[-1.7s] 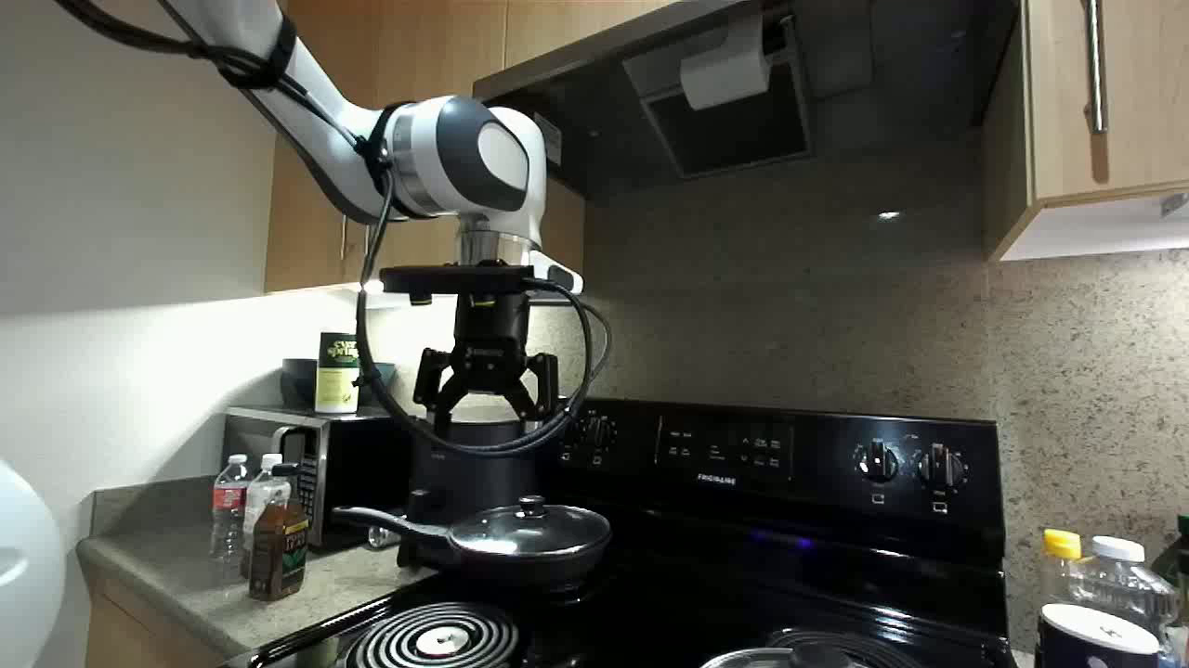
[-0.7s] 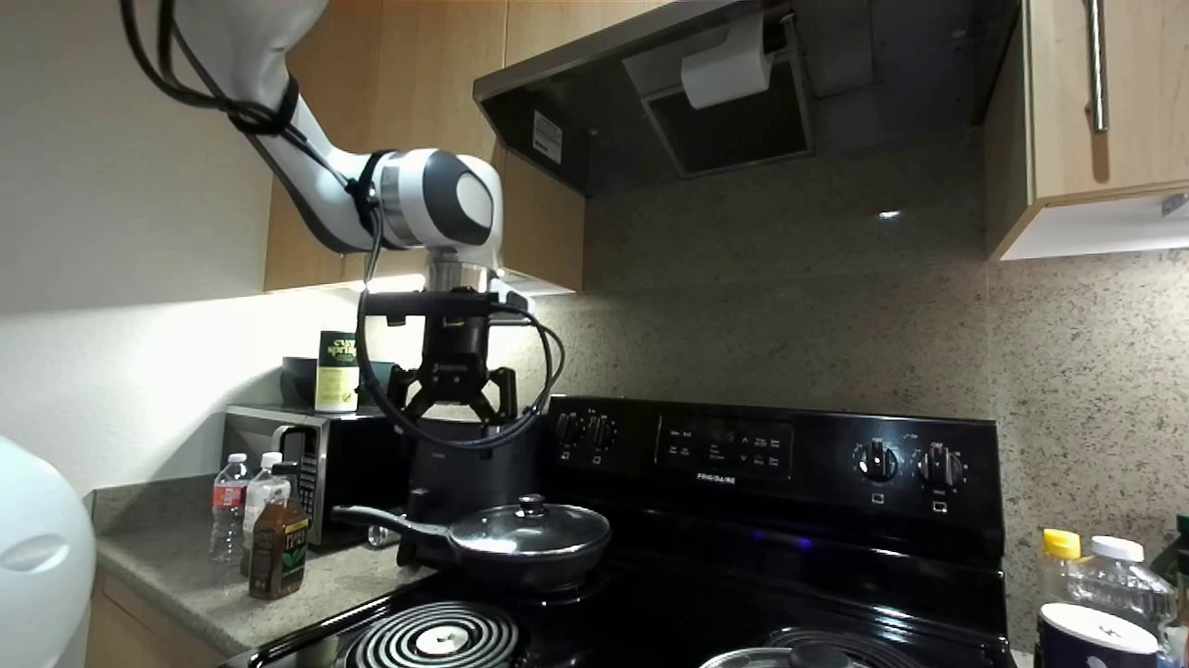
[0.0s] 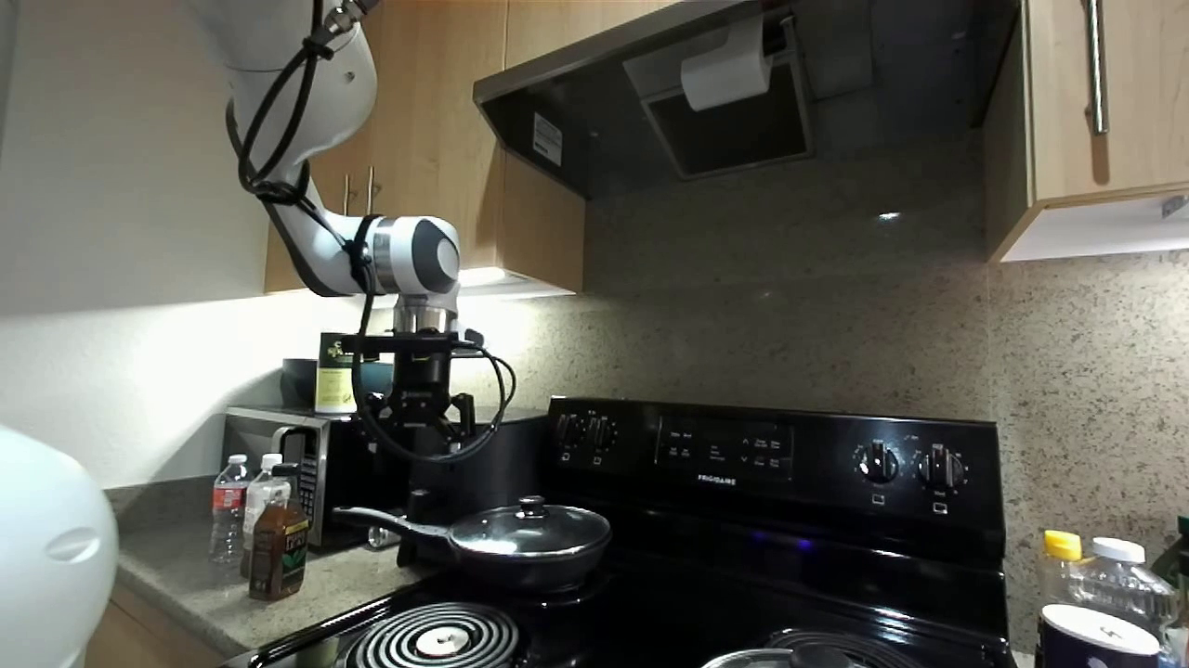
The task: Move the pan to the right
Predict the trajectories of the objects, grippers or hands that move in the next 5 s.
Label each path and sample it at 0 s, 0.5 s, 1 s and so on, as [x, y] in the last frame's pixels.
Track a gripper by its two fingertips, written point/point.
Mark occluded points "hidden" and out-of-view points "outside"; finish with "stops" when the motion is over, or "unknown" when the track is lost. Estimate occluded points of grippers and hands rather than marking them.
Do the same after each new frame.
black frying pan with glass lid: [520, 544] [520, 544] [520, 544] [520, 544] [520, 544] [520, 544] [520, 544] [520, 544] [526, 551] [539, 569] [552, 588]
gripper: [448, 471]/[386, 471] [438, 477]/[378, 475] [424, 496]/[377, 495] [426, 494]/[387, 491] [423, 512]/[395, 508] [432, 518]/[415, 510] [443, 515]/[435, 501] [401, 549]/[393, 533] [428, 571]/[423, 560] [465, 581]/[465, 577] [452, 615]/[457, 610]

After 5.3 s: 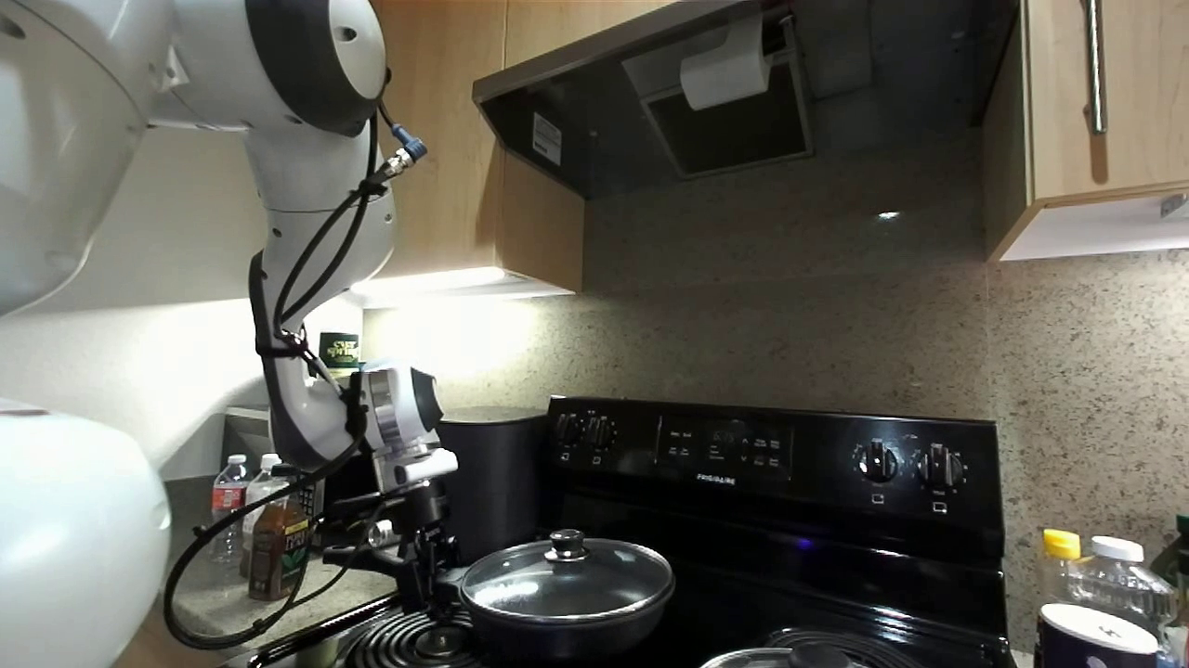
black frying pan with glass lid: [559, 597] [551, 595] [591, 609] [614, 616] [646, 621] [679, 620] [712, 618] [746, 615] [784, 596] [791, 599] [816, 608]
gripper: [445, 626]/[451, 621] [428, 620]/[433, 615] [476, 644]/[484, 638] [497, 656]/[506, 649] [515, 651]/[523, 644] [591, 630]/[597, 622] [600, 629]/[606, 622] [624, 631]/[631, 623] [665, 596]/[671, 588] [667, 614]/[672, 606] [689, 628]/[692, 620]

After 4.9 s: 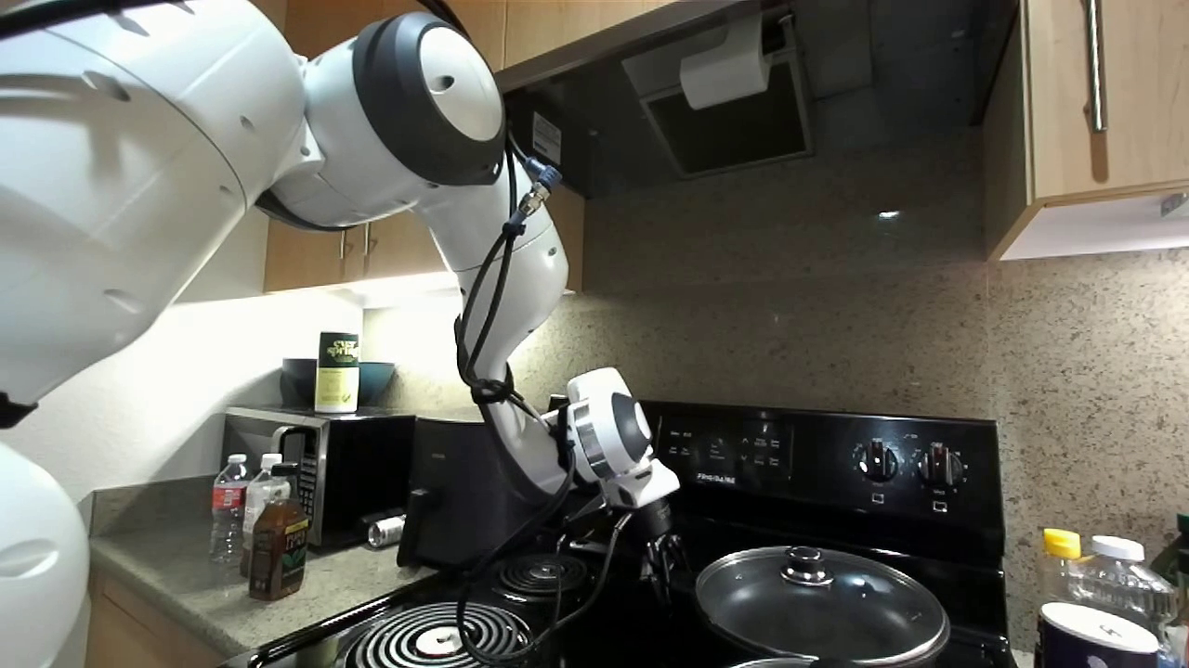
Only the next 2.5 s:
black frying pan with glass lid: [812, 607] [840, 615] [859, 620] stops
gripper: [685, 627]/[688, 620] [707, 633]/[710, 625] [721, 633]/[725, 625] [724, 630]/[732, 616] [718, 616]/[737, 585] [703, 566]/[729, 531]

